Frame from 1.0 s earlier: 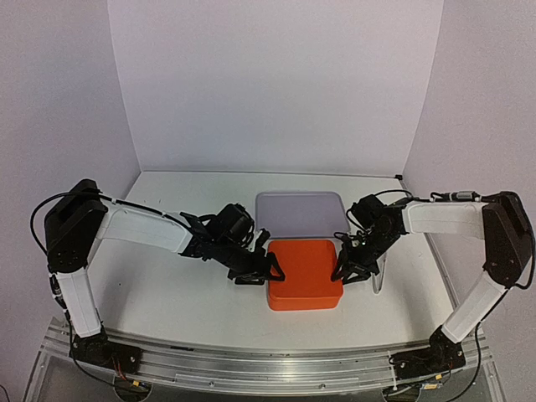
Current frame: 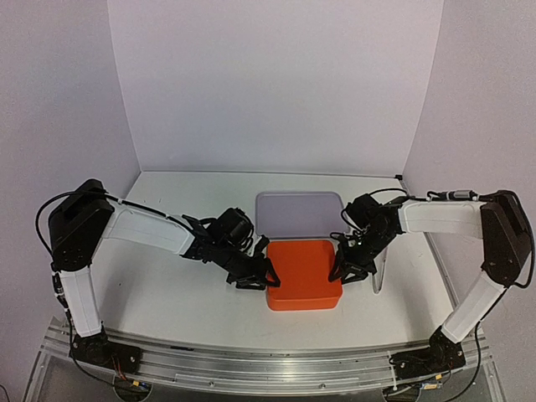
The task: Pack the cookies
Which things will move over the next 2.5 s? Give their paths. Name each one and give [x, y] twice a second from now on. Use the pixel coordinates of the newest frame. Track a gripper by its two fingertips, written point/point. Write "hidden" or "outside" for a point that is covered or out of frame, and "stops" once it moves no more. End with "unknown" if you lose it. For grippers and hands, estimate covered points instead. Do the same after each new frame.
orange square lid: [303, 272] [303, 266] [303, 265] [302, 262] stops
robot's left gripper: [264, 288]/[278, 284] [264, 248]/[291, 244] [258, 247]/[282, 242] [269, 246]/[285, 241] [269, 243]/[275, 240] [267, 248]/[280, 243]
robot's right gripper: [330, 279]/[340, 282] [326, 246]/[340, 251] [326, 245]/[340, 251] [326, 245]/[336, 251] stops

